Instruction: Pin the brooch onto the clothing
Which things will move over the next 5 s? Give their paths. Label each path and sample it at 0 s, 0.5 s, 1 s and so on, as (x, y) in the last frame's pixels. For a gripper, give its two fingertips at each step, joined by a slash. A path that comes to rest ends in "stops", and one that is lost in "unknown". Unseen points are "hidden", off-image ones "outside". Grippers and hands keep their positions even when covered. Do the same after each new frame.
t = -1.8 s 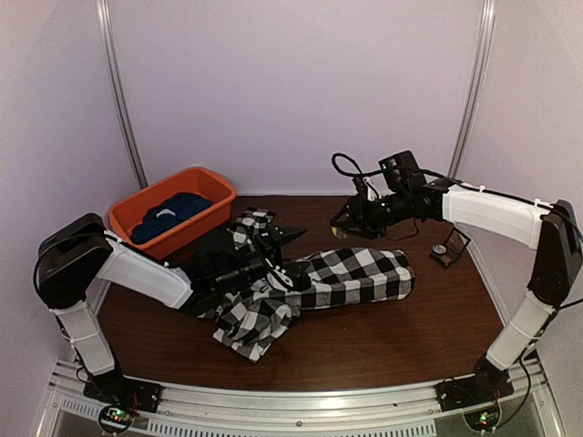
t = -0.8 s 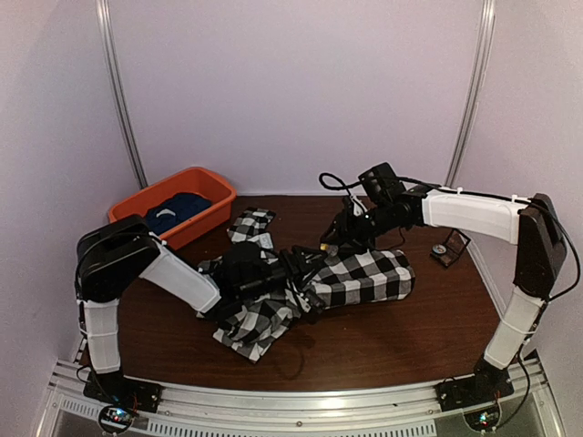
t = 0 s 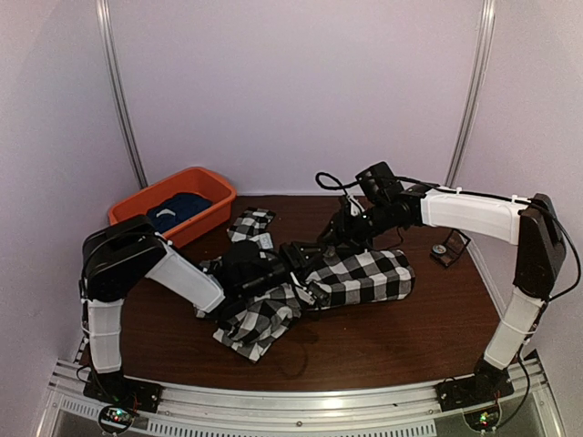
round brooch: (328, 250) (326, 251) (327, 248) (332, 243) (342, 232) (334, 241) (315, 259) (310, 261) (308, 255) (307, 253) (308, 259)
left gripper: (326, 247)/(326, 252) (325, 249)/(325, 252) (326, 248)/(326, 251) (330, 243)/(330, 246) (339, 230)/(339, 234) (331, 237)/(331, 241) (312, 254)/(311, 258) (306, 255)/(305, 260) (304, 249)/(303, 254) (304, 248)/(303, 253) (298, 247)/(300, 259)
right gripper: (318, 240)/(330, 248) (316, 242)/(330, 249) (312, 238)/(335, 251) (322, 237)/(347, 255) (354, 239)/(373, 263) (360, 220)/(365, 246) (344, 208)/(336, 231) (323, 241)/(320, 257) (312, 243)/(311, 252) (312, 249)/(312, 253) (312, 255)/(312, 258)

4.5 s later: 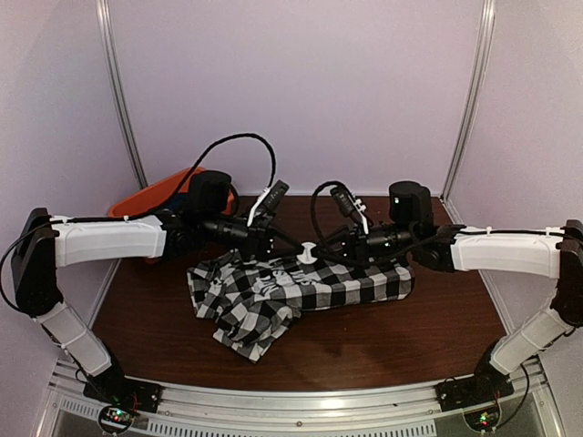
round brooch: (307, 253) (308, 259) (306, 267) (302, 275) (298, 269) stops
left gripper: (304, 249)/(303, 252) (299, 247)/(301, 258) (295, 248)/(298, 264) (295, 254)/(297, 268) (298, 261)/(297, 268) (300, 263)/(299, 269) (301, 263)/(300, 269) (299, 264)/(298, 269) stops
right gripper: (312, 249)/(312, 253) (312, 254)/(312, 258) (310, 263)/(310, 266) (305, 269)/(305, 273) (302, 262)/(302, 266) (302, 260)/(302, 264) (302, 262)/(302, 265) stops

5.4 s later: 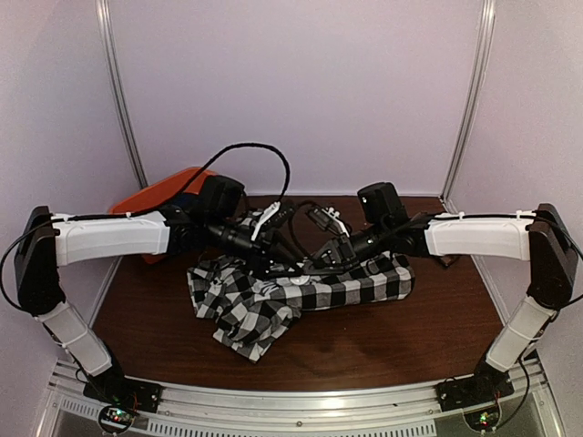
round brooch: (300, 274) (319, 255) (356, 240) (363, 234) (370, 228) (378, 222) (382, 198) (388, 215) hidden hidden hidden
left gripper: (304, 260)/(302, 273) (276, 214)/(275, 224) (237, 221)/(228, 235) (230, 223)/(220, 239) (224, 226)/(213, 244) (219, 228)/(205, 249) (220, 245)/(214, 267) (238, 242)/(217, 264) (261, 255)/(230, 275) (256, 280)/(228, 297) (262, 290)/(236, 306)
right gripper: (303, 268)/(304, 272) (321, 250)/(321, 254) (356, 236)/(357, 241) (363, 230)/(365, 235) (370, 224)/(372, 229) (378, 219)/(379, 224) (380, 195)/(382, 201) (388, 212)/(389, 218) (348, 229)/(349, 234) (326, 224)/(327, 229) (308, 241)/(309, 247)

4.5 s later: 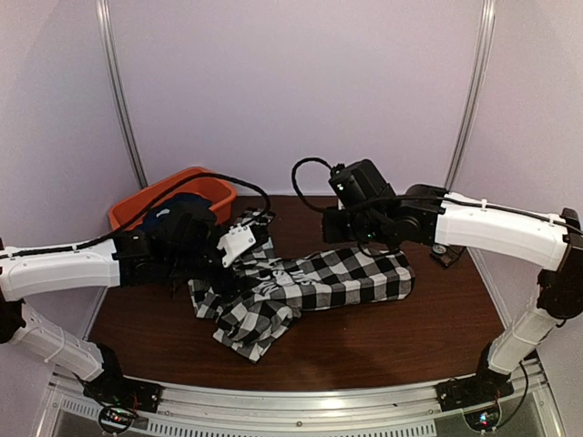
round brooch: hidden hidden (309, 266) (306, 270) (300, 278) hidden hidden hidden hidden hidden hidden
left gripper: (255, 282)/(228, 299) (262, 290)/(236, 307) (268, 294)/(242, 310) (272, 295)/(243, 310) stops
right gripper: (324, 223)/(325, 229) (306, 243)/(308, 248) (304, 257)/(306, 263) (307, 267)/(308, 272) (302, 274)/(303, 280) (297, 281)/(299, 286) (293, 288)/(295, 294) (291, 294)/(293, 299) (287, 297)/(289, 303) stops

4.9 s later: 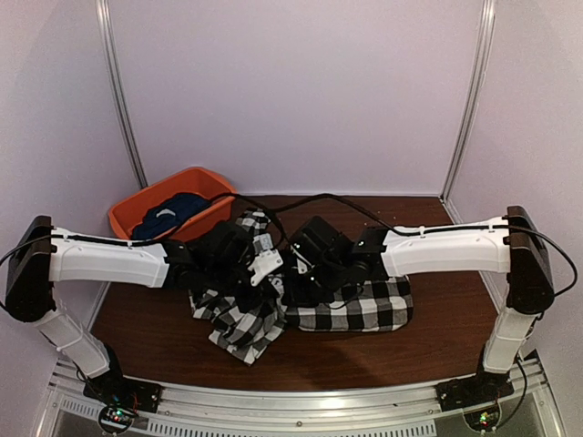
round brooch: hidden hidden (294, 316) (298, 318) (301, 317) (302, 314) (304, 313) (307, 313) (309, 313) stops
black and white checkered shirt: (290, 295) (291, 297) (292, 300) (294, 302) (295, 302) (296, 302) (297, 302) (298, 303) stops
left gripper: (274, 296)/(242, 311) (278, 297)/(245, 312) (282, 299)/(247, 313) (283, 309)/(244, 320) (277, 316)/(237, 325) (277, 326)/(237, 331) (285, 328)/(252, 331) (293, 321)/(272, 325) (301, 313)/(291, 318) (306, 310)/(302, 315) (306, 313)/(298, 318)
right gripper: (283, 300)/(286, 305) (288, 307)/(291, 312) (293, 313)/(296, 317) (296, 314)/(299, 318) (300, 312)/(303, 316) (302, 309)/(304, 313) (303, 309)/(306, 312) (306, 309)/(308, 312) (308, 309)/(311, 312) (312, 309)/(314, 312) (313, 309)/(316, 312)

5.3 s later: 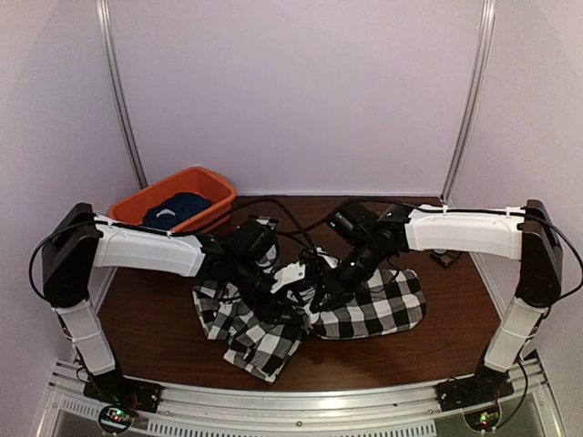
round brooch: (312, 314) (312, 315) (314, 314) (313, 318) (309, 324) (311, 327) (311, 325) (314, 319) (315, 306) (315, 289) (314, 280)
left gripper: (302, 318)/(288, 324) (302, 308)/(284, 319) (302, 305)/(275, 314) (300, 309)/(280, 318) (293, 316)/(277, 324) (300, 324)/(295, 330) (305, 323)/(301, 328) (306, 318)/(303, 323) (307, 306)/(303, 312) (307, 292)/(303, 297) (307, 284)/(303, 290)
right gripper: (312, 309)/(314, 312) (312, 310)/(314, 314) (313, 310)/(316, 313) (312, 313)/(314, 317) (308, 319)/(311, 322) (310, 321)/(312, 325) (310, 320)/(312, 324) (312, 315)/(315, 318) (316, 295)/(317, 301) (322, 269)/(319, 279) (325, 255)/(320, 267)

